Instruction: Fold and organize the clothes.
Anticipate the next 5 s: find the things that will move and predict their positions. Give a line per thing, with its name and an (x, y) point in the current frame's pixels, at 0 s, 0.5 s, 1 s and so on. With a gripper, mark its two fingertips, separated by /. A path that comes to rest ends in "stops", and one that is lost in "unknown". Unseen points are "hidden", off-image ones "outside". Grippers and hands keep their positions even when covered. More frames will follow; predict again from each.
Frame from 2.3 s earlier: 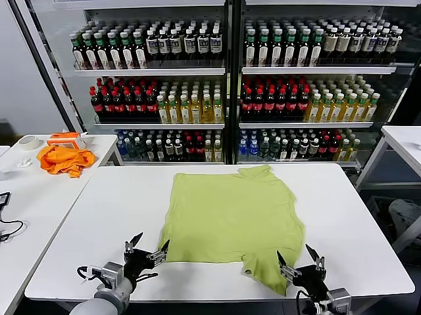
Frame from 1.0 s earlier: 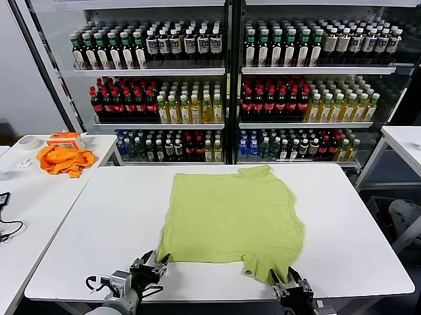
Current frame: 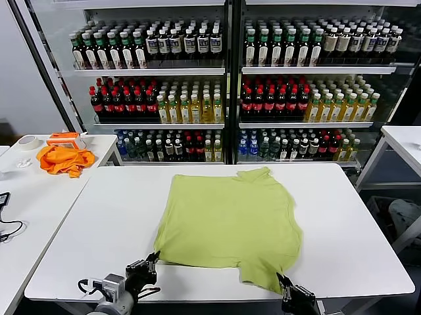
light green T-shirt: (230, 224) (226, 234) (226, 227) (226, 221) (226, 217) (226, 217) (226, 217) (225, 218) (224, 220) (218, 232) (215, 238)
robot's left gripper: (158, 250)/(159, 251) (150, 259)/(152, 260) (152, 240)/(154, 241) (156, 223)/(157, 223) (164, 216)/(165, 216) (153, 212)/(165, 214) (147, 223)/(170, 228) (155, 231)/(166, 233) (158, 237)/(160, 237) (147, 249)/(148, 250) (139, 256)/(147, 259)
robot's right gripper: (277, 280)/(275, 280) (277, 278)/(275, 278) (278, 248)/(276, 249) (277, 236)/(275, 236) (278, 233)/(275, 233) (293, 233)/(275, 234) (298, 243)/(276, 245) (291, 246)/(283, 247) (287, 251)/(285, 251) (280, 264)/(278, 265) (289, 261)/(276, 263)

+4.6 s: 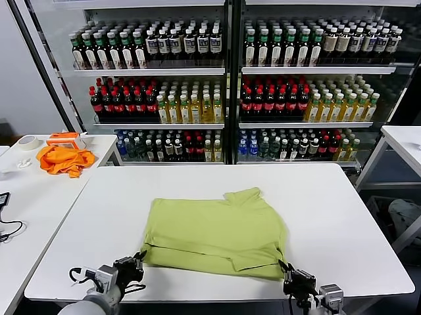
light green T-shirt: (217, 234) (214, 240) (214, 240) (214, 240) (214, 240) (214, 240) (212, 240) (210, 240) (208, 240) (208, 241) (208, 243)
robot's left gripper: (145, 251)/(146, 251) (136, 253)/(148, 257) (131, 227)/(157, 235) (138, 206)/(161, 213) (141, 199)/(163, 205) (142, 200)/(162, 204) (144, 200)/(161, 203) (153, 204)/(158, 205) (151, 201)/(152, 202) (154, 204)/(155, 204) (156, 213)/(157, 213)
robot's right gripper: (281, 266)/(279, 266) (292, 256)/(277, 259) (297, 223)/(270, 226) (278, 195)/(254, 197) (266, 190)/(244, 191) (263, 192)/(242, 193) (259, 192)/(242, 193) (250, 193)/(247, 193) (252, 189)/(250, 189) (256, 196)/(255, 196) (262, 210)/(261, 211)

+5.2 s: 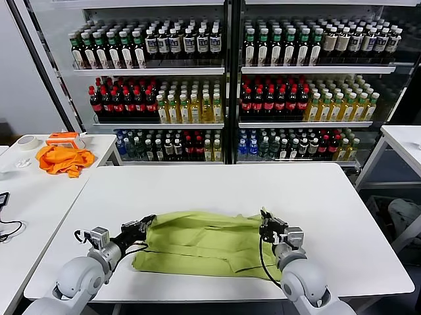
light green T-shirt: (209, 245) (210, 248) (210, 250) (210, 250) (210, 250) (210, 250) (211, 250) (199, 248) (165, 245) (150, 243) (161, 244)
robot's left gripper: (154, 214)/(156, 215) (152, 222)/(153, 222) (152, 231)/(153, 232) (146, 227)/(151, 228) (140, 229)/(160, 232) (137, 236)/(160, 235) (151, 238)/(159, 238) (143, 232)/(145, 232) (84, 213)/(86, 213) (110, 210)/(112, 210) (146, 213)/(148, 213)
robot's right gripper: (263, 215)/(262, 215) (267, 220)/(265, 220) (265, 226)/(263, 226) (271, 229)/(261, 231) (289, 235)/(264, 239) (293, 238)/(265, 242) (293, 237)/(266, 240) (295, 235)/(267, 238) (292, 234)/(265, 237) (295, 231)/(268, 235) (296, 233)/(269, 236)

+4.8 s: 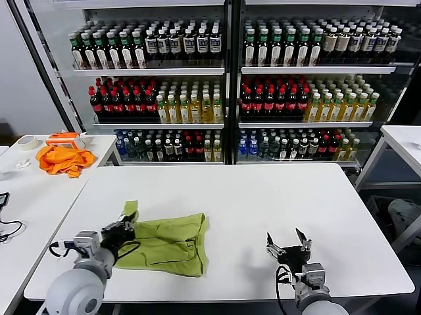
light green T-shirt: (158, 244) (165, 244) (167, 245) (168, 245) (168, 245) (168, 245) (168, 245) (168, 245) (169, 244) (137, 237) (83, 221)
robot's left gripper: (134, 213)/(136, 213) (162, 216)/(164, 216) (178, 219)/(179, 219) (184, 215)/(195, 213) (143, 218)/(168, 217) (126, 231)/(152, 230) (124, 235)/(149, 233) (136, 236)/(149, 234) (145, 235)/(146, 235) (113, 215)/(115, 215) (84, 197)/(86, 197)

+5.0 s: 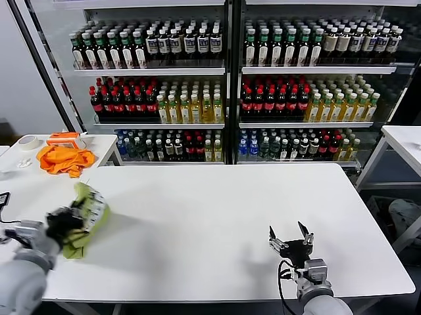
light green T-shirt: (83, 221) (127, 233) (151, 230) (164, 227) (176, 230) (181, 231) (181, 231) (181, 231) (181, 231) (195, 230) (210, 228)
robot's left gripper: (84, 197)/(86, 197) (149, 216)/(150, 216) (171, 212)/(173, 212) (184, 202)/(190, 201) (156, 179)/(178, 179) (129, 184)/(158, 188) (127, 189)/(156, 196) (127, 191)/(156, 198) stops
robot's right gripper: (298, 225)/(270, 228) (299, 228)/(271, 231) (301, 226)/(273, 230) (304, 223)/(276, 226) (298, 221)/(271, 225) (260, 225)/(235, 228) (236, 234)/(211, 236) (227, 235)/(205, 237) (215, 237)/(207, 237) (219, 223)/(217, 223) (239, 217)/(238, 218)

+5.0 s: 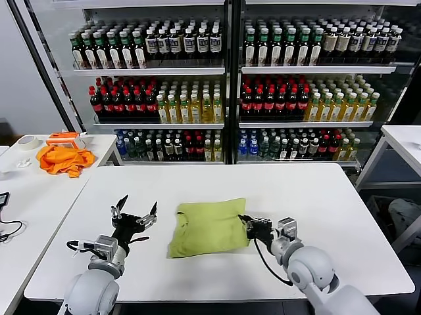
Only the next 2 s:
light green T-shirt: (210, 228) (219, 228) (222, 228) stops
robot's left gripper: (128, 195)/(156, 201) (129, 194)/(156, 200) (130, 190)/(158, 197) (134, 187)/(161, 194) (133, 188)/(160, 195)
robot's right gripper: (239, 217)/(238, 218) (251, 216)/(250, 217) (274, 203)/(260, 207) (304, 184)/(278, 190) (316, 180)/(289, 185)

